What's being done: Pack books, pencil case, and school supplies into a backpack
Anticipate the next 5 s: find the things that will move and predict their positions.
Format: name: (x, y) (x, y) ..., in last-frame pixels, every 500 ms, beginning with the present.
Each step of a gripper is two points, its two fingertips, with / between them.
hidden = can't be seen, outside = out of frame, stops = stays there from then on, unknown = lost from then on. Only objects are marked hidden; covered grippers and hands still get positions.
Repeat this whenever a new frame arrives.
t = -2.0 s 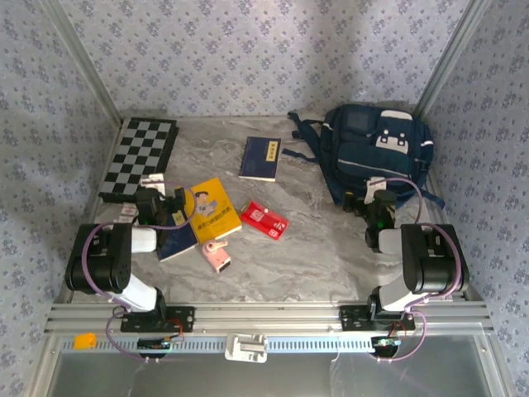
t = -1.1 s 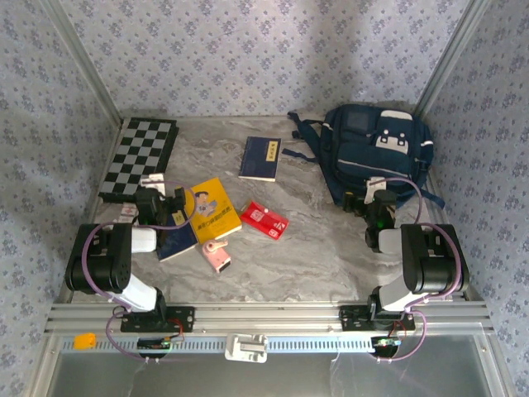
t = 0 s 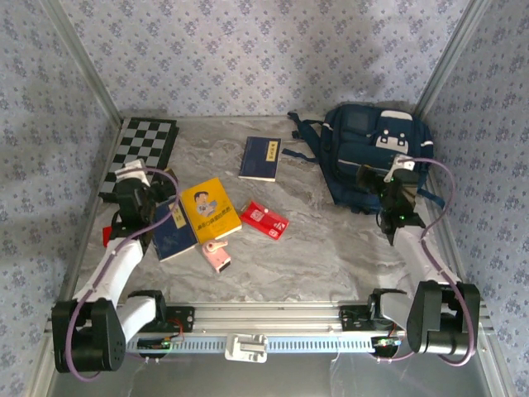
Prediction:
navy backpack: (376, 156) (376, 156) (376, 156) (375, 156) (375, 156) (373, 157) (346, 173) (338, 177) (337, 177) (326, 174) (314, 173)
red pencil case: (264, 220) (264, 220) (264, 220) (264, 220) (264, 220) (264, 220) (264, 221) (264, 221) (263, 220) (253, 217) (243, 211)
dark blue book with yellow label: (260, 159) (260, 159) (260, 159) (260, 159) (260, 159) (260, 159) (258, 159) (258, 159) (258, 159) (251, 155) (243, 150)
left gripper: (174, 174)/(176, 189) (192, 182)/(194, 196) (205, 188)/(205, 202) (214, 191)/(213, 205) (218, 194)/(216, 207) (222, 193)/(220, 206) (221, 193)/(219, 206) (254, 202)/(252, 214) (287, 203)/(285, 214) (285, 190)/(284, 200) (284, 194)/(284, 204)
right gripper: (360, 170)/(358, 183) (343, 176)/(344, 190) (329, 181)/(333, 193) (317, 185)/(325, 194) (316, 184)/(325, 192) (314, 188)/(320, 194) (277, 195)/(284, 200) (310, 203)/(317, 212) (324, 205)/(329, 216) (306, 200)/(311, 211) (317, 195)/(320, 206)

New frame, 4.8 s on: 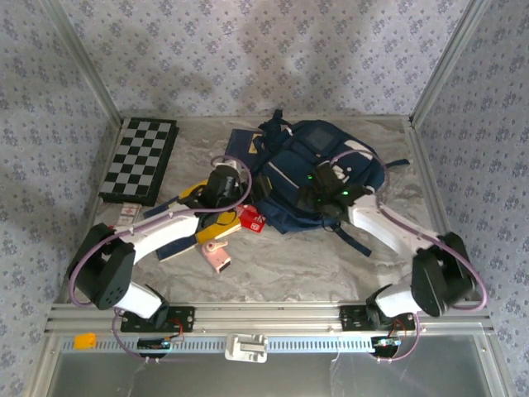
navy backpack: (316, 173) (312, 173) (312, 171) (328, 170) (338, 172) (335, 175) (331, 175) stops
left gripper: (269, 183)/(269, 193) (307, 211)/(305, 220) (306, 205)/(304, 214) (301, 184)/(298, 195) (303, 182)/(301, 193) (329, 225)/(326, 233) (343, 241)/(339, 248) (340, 227)/(336, 234) (338, 223)/(335, 229) (337, 221)/(335, 228) (338, 216)/(335, 223)
right gripper: (298, 194)/(302, 206) (345, 195)/(347, 205) (341, 192)/(344, 202) (343, 195)/(344, 205) (346, 198)/(346, 207) (347, 199)/(348, 208) (346, 198)/(347, 208) (343, 197)/(344, 206) stops

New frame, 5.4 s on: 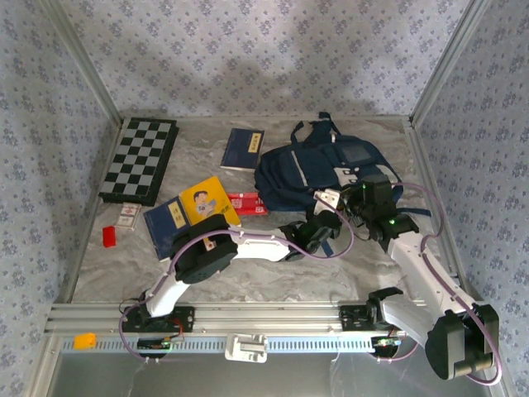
navy backpack: (328, 173) (326, 174) (327, 174) (330, 172) (332, 170) (336, 170) (340, 173) (344, 177) (344, 179) (341, 182) (338, 184)
left gripper: (338, 212)/(336, 218) (335, 213)/(332, 220) (322, 219)/(319, 227) (320, 222)/(317, 230) (324, 221)/(320, 230) (325, 222)/(322, 230) (314, 221)/(311, 228) (300, 217)/(298, 224) (305, 219)/(303, 225) (304, 225)/(302, 232) (302, 229)/(300, 236)
right gripper: (341, 194)/(342, 203) (337, 196)/(340, 205) (344, 197)/(347, 206) (354, 193)/(358, 205) (346, 197)/(354, 215) (339, 204)/(347, 222) (351, 204)/(357, 216) (354, 199)/(365, 218) (334, 204)/(348, 229) (338, 217)/(346, 234) (345, 223)/(350, 234)

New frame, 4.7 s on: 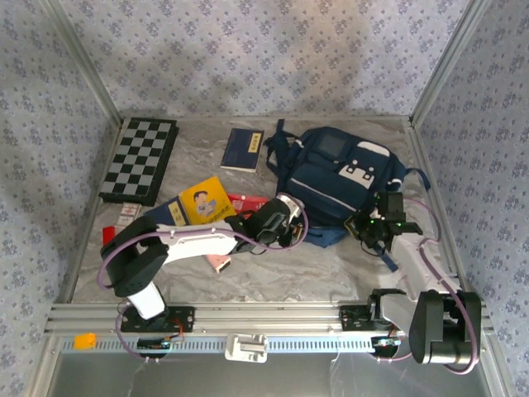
navy backpack: (339, 184) (337, 184) (335, 184) (333, 184) (325, 189) (325, 196) (326, 197) (326, 196) (327, 192) (327, 188) (327, 186)
left gripper: (302, 229)/(299, 236) (303, 229)/(300, 236) (303, 230)/(301, 236) (304, 230)/(302, 237) (293, 226)/(291, 232) (302, 227)/(299, 234) (300, 226)/(298, 232) (299, 225)/(296, 231) (289, 212)/(287, 221) (273, 202)/(271, 213) (257, 198)/(254, 210)
right gripper: (346, 222)/(352, 233) (344, 224)/(349, 235) (341, 225)/(346, 236) (338, 227)/(343, 237) (360, 227)/(365, 237) (329, 220)/(342, 246) (326, 231)/(340, 251) (322, 239)/(332, 252) (334, 240)/(340, 251) (332, 235)/(336, 246) (314, 228)/(315, 240)

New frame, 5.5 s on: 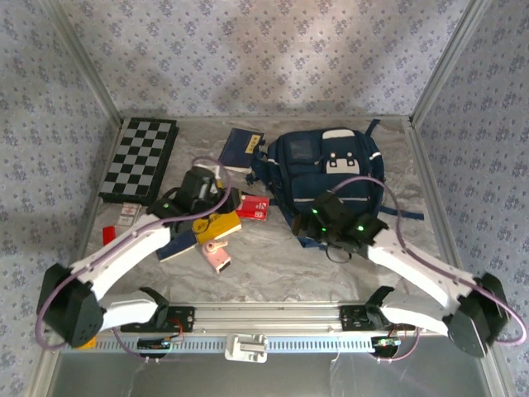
yellow book: (210, 208) (210, 208) (210, 208) (209, 209) (207, 210) (207, 210) (207, 209) (213, 203) (203, 177) (206, 166) (215, 159)
left gripper: (240, 194)/(237, 208) (215, 203)/(212, 215) (201, 210)/(198, 221) (199, 214)/(196, 224) (197, 214)/(193, 224) (197, 214)/(193, 224) (197, 214)/(193, 224) (194, 214)/(192, 225) (177, 179)/(174, 196) (185, 171)/(181, 191) (196, 166)/(191, 184)
right gripper: (296, 222)/(295, 234) (247, 215)/(251, 225) (216, 211)/(225, 220) (210, 211)/(221, 220) (211, 213)/(221, 221) (212, 215)/(222, 222) (213, 214)/(222, 221) (217, 204)/(222, 213) (211, 177)/(215, 188) (215, 169)/(220, 181) (230, 167)/(234, 178)

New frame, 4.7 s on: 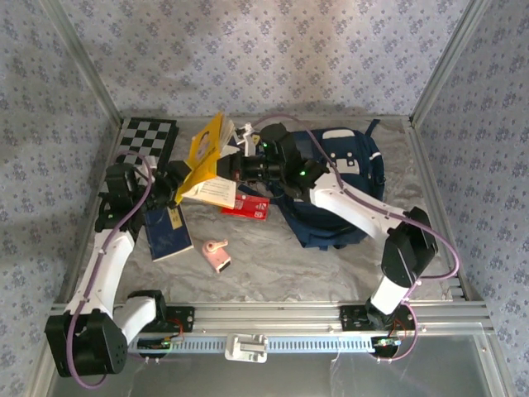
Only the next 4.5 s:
yellow book: (207, 162) (220, 156) (235, 159) (253, 157) (264, 154) (277, 160) (324, 180) (372, 199) (378, 206) (383, 211)
left gripper: (188, 167)/(184, 189) (202, 165)/(197, 180) (216, 169)/(213, 178) (232, 168)/(229, 177) (244, 167)/(241, 176) (247, 169)/(245, 178) (270, 184)/(268, 194) (309, 202)/(302, 211) (325, 202)/(319, 209) (337, 201)/(333, 207)
right gripper: (217, 166)/(222, 178) (238, 167)/(241, 178) (251, 176)/(258, 187) (267, 175)/(275, 188) (279, 174)/(286, 186) (290, 182)/(293, 191) (324, 201)/(327, 209) (357, 220)/(361, 228) (362, 226)/(365, 234) (365, 231)/(369, 238)

